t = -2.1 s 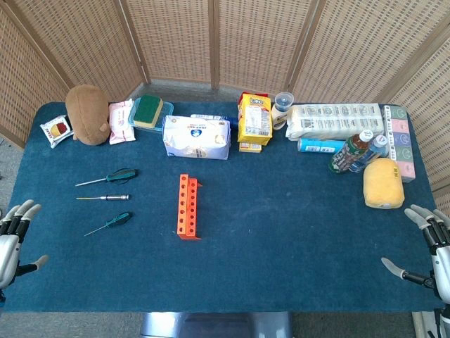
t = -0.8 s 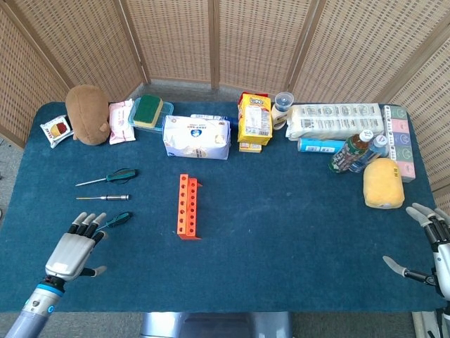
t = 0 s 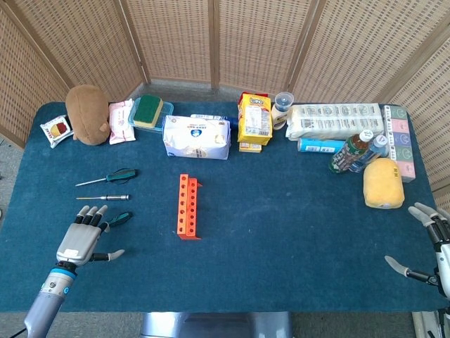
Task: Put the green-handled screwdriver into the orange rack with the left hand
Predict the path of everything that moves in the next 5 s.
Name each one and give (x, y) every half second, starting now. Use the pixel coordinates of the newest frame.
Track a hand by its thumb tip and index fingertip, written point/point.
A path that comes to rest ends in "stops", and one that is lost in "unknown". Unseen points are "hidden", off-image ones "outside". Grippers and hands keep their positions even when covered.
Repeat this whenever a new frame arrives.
left robot hand: (124, 251)/(108, 228) (123, 249)/(106, 227) (120, 248)/(103, 227) (112, 238)/(93, 217) (110, 233)/(97, 211) (109, 232)/(108, 206) (108, 230)/(116, 206) (114, 230)/(120, 208) (117, 230)/(124, 210) stops

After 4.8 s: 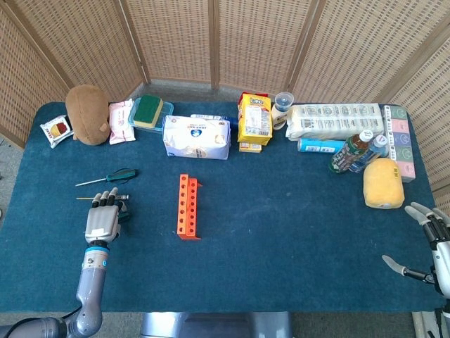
green-handled screwdriver: (112, 220) (112, 222) (113, 223) (110, 220) (105, 214) (103, 210) (106, 204) (122, 206) (136, 232) (144, 227) (159, 223)
left robot hand: (120, 227)/(125, 211) (120, 227)/(125, 213) (121, 228)/(126, 215) (117, 224)/(122, 213) (111, 219)/(116, 208) (105, 217)/(110, 205) (106, 211)/(111, 198) (120, 213)/(127, 201) (129, 241)/(138, 229) (137, 234)/(143, 220) (152, 227)/(159, 214)

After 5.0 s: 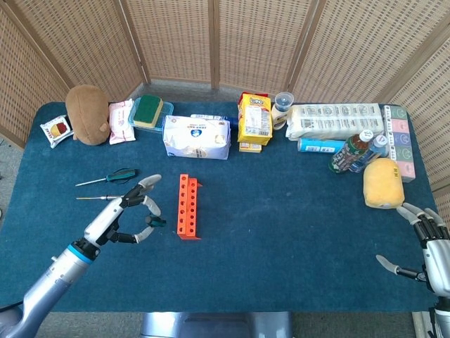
green-handled screwdriver: (159, 223) (166, 223) (169, 223) (169, 223) (170, 222) (172, 223) (174, 224) (175, 225) stops
left robot hand: (152, 227)/(159, 214) (160, 228)/(167, 215) (165, 228)/(171, 215) (165, 227)/(172, 215) (167, 227)/(173, 214) (169, 228)/(175, 215) (171, 229)/(176, 216) (171, 230)/(177, 218) (174, 231)/(180, 220) (173, 232)/(179, 220) (172, 231)/(180, 215)
right robot hand: (376, 255)/(397, 208) (379, 254)/(401, 206) (380, 254)/(402, 206) (382, 254)/(404, 206) (382, 254)/(404, 206) stops

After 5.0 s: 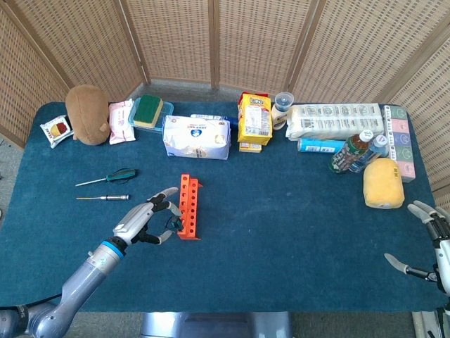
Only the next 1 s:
left robot hand: (172, 231)/(180, 215) (169, 235)/(178, 201) (149, 233)/(157, 183)

